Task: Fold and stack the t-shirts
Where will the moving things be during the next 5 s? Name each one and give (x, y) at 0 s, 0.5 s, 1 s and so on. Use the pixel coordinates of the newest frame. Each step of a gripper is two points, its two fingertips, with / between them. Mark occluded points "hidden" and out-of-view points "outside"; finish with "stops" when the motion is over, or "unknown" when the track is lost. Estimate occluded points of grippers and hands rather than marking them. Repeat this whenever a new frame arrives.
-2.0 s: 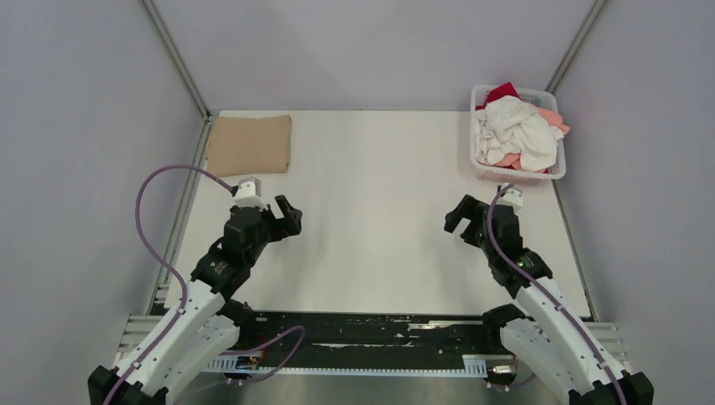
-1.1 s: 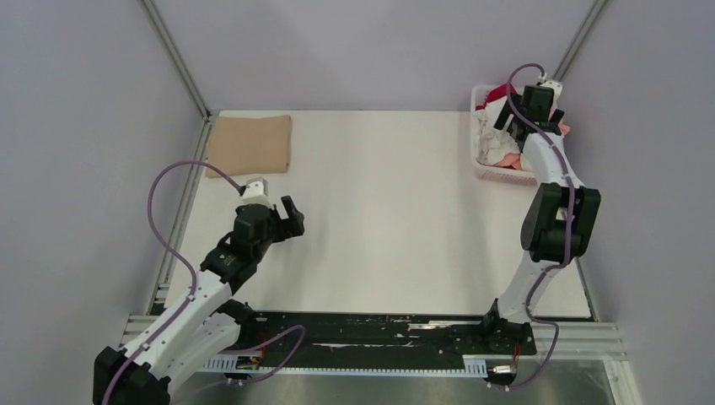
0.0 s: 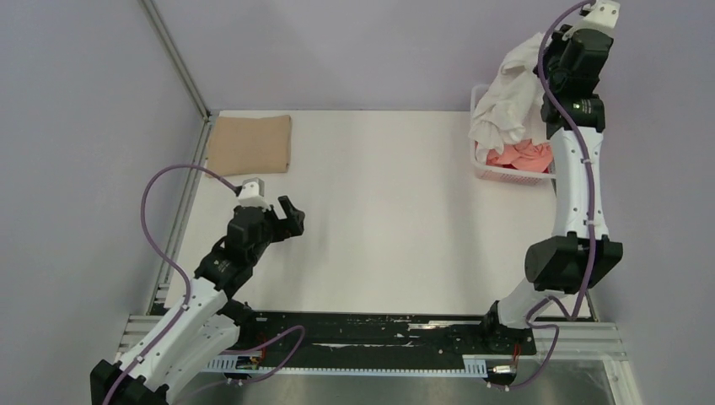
white t-shirt: (509, 96) (418, 101) (375, 194) (385, 223) (386, 222) (382, 222) (376, 222) (373, 222) (378, 207) (394, 163) (398, 201)
robot's left gripper: (273, 218)/(302, 212) (272, 219)/(299, 212) (269, 228)/(296, 220) (288, 250)/(315, 241) (312, 236)/(332, 229) (317, 230)/(317, 230) (301, 218)/(301, 218) (300, 218)/(300, 218) (297, 204)/(297, 204) (248, 143)/(248, 143) (150, 154)/(150, 154)
robot's right gripper: (548, 50)/(550, 51) (437, 58)/(440, 57) (425, 163)/(450, 168) (443, 192)/(477, 204) (446, 205)/(480, 217) (445, 211)/(478, 223) (463, 209)/(492, 225) (455, 210)/(479, 219) (468, 197)/(469, 198) (532, 117)/(534, 117) (636, 119)/(638, 119)

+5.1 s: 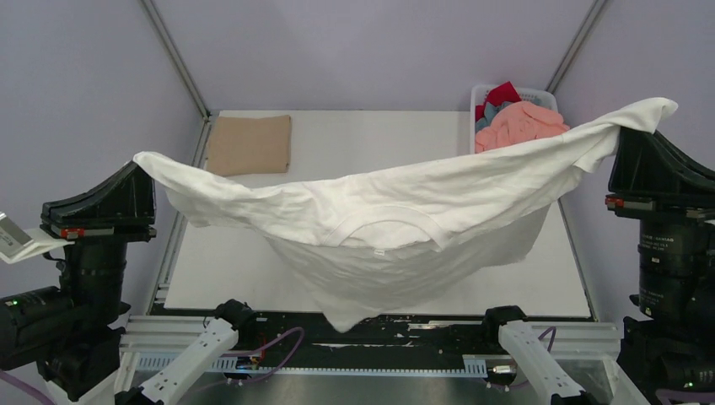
white t-shirt: (398, 218) (391, 176) (372, 131) (382, 154) (398, 191) (396, 192) (382, 197) (349, 215) (366, 199) stops
robot's left gripper: (153, 147)/(153, 147) (231, 52)/(231, 52) (206, 62)/(206, 62) (267, 215)/(268, 215) (260, 239)/(284, 222) (330, 178)/(351, 169) (348, 235)/(368, 230) (398, 251)/(416, 253) (402, 226)/(424, 229) (296, 241)/(327, 236) (278, 265)/(301, 254)
robot's right gripper: (629, 112)/(631, 112) (508, 56)/(510, 57) (524, 70)/(525, 70) (497, 176)/(499, 176) (498, 192)/(532, 204) (431, 225)/(461, 235) (411, 193)/(438, 204) (361, 159)/(385, 161) (380, 137)/(405, 137) (426, 142)/(458, 148) (432, 204)/(464, 211)

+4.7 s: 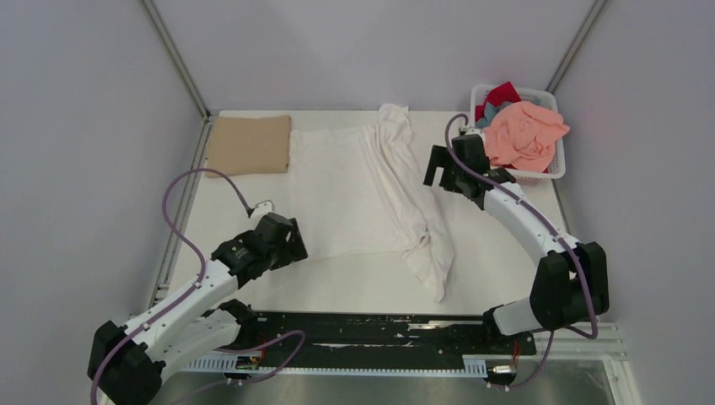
white t-shirt: (366, 199) (366, 199) (366, 199) (366, 199) (366, 199) (366, 199) (364, 194) (362, 177) (376, 146) (391, 185) (372, 219)
robot's left gripper: (274, 259)/(304, 249) (286, 264)/(303, 256) (302, 253)/(302, 253) (295, 248)/(295, 248) (286, 247)/(286, 247) (285, 244)/(285, 244) (286, 237)/(286, 237) (278, 190)/(278, 190) (208, 117)/(208, 117) (112, 117)/(112, 117) (156, 107)/(156, 107)
robot's right gripper: (428, 177)/(460, 184) (435, 202)/(467, 210) (437, 205)/(470, 213) (401, 288)/(430, 278) (423, 301)/(455, 301) (430, 301)/(448, 303) (439, 281)/(440, 281) (457, 185)/(458, 185) (526, 100)/(527, 101) (660, 76)/(661, 75) (566, 40)/(568, 39)

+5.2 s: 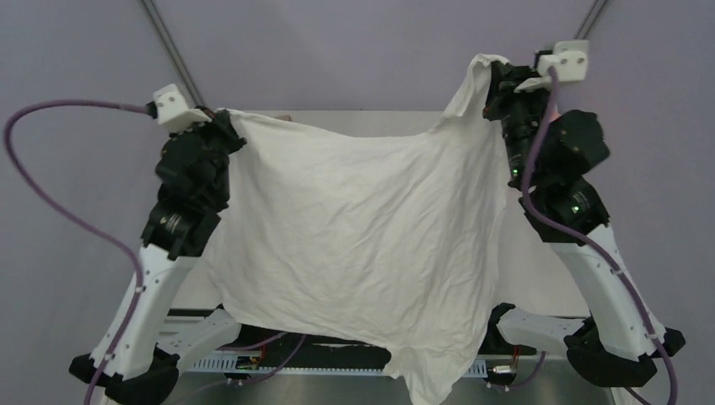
white t-shirt: (364, 233) (366, 248) (369, 247) (369, 241) (366, 240) (367, 237) (368, 220) stops
robot's left gripper: (225, 109)/(225, 109) (277, 160)/(277, 160) (284, 145)/(284, 145) (275, 143)/(300, 134) (277, 149)/(305, 138) (284, 197)/(309, 186) (282, 196)/(306, 181) (255, 223)/(279, 202) (240, 283)/(258, 257) (249, 268)/(250, 266) (252, 259)/(252, 259)
robot's right gripper: (497, 62)/(499, 62) (455, 131)/(456, 131) (444, 132)/(445, 132) (432, 121)/(456, 121) (414, 152)/(446, 155) (416, 172)/(444, 178) (413, 146)/(439, 151) (403, 174)/(435, 175) (418, 202)/(450, 205) (421, 206)/(454, 211) (405, 304)/(432, 293)

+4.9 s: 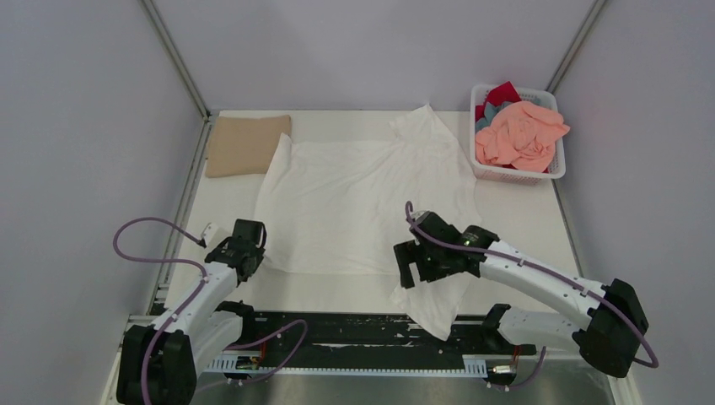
white t-shirt: (369, 216) (369, 216) (370, 213) (371, 203) (369, 191) (368, 186) (368, 185) (368, 185) (368, 185) (368, 191) (371, 216)
robot's left gripper: (252, 259)/(252, 259) (252, 259)/(252, 259) (254, 259)/(254, 259) (256, 244)/(256, 244) (254, 213)/(254, 213) (257, 197)/(257, 197) (249, 206)/(266, 182) (256, 197)/(276, 174) (283, 194)/(303, 175) (293, 199)/(314, 182) (295, 230)/(316, 214)
robot's right gripper: (403, 284)/(432, 274) (422, 330)/(443, 323) (440, 321)/(440, 321) (441, 251)/(442, 251) (445, 193)/(446, 194) (445, 175)/(446, 175) (426, 161)/(441, 162) (408, 179)/(438, 183) (383, 167)/(409, 171) (401, 186)/(429, 192) (411, 217)/(439, 225)

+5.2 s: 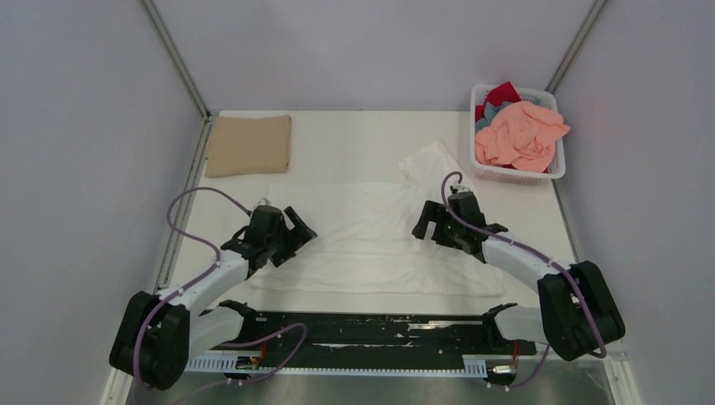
white t-shirt: (373, 235) (370, 244) (369, 243) (369, 243) (369, 243) (369, 243) (369, 243) (366, 248) (362, 256) (362, 266) (362, 266)
robot's left gripper: (293, 253)/(314, 235) (266, 263)/(289, 241) (245, 203)/(265, 180) (244, 206)/(263, 187) (248, 205)/(259, 195) (255, 202)/(255, 202) (262, 203)/(262, 203) (259, 209)/(259, 209) (251, 222)/(251, 222) (242, 233)/(242, 233) (243, 243)/(243, 242)
robot's right gripper: (414, 231)/(442, 239) (421, 230)/(451, 238) (412, 151)/(442, 158) (412, 136)/(439, 140) (411, 139)/(438, 142) (412, 144)/(426, 144) (418, 148)/(418, 148) (424, 169)/(424, 169) (449, 194)/(450, 194) (461, 219)/(462, 219) (459, 251)/(460, 252)

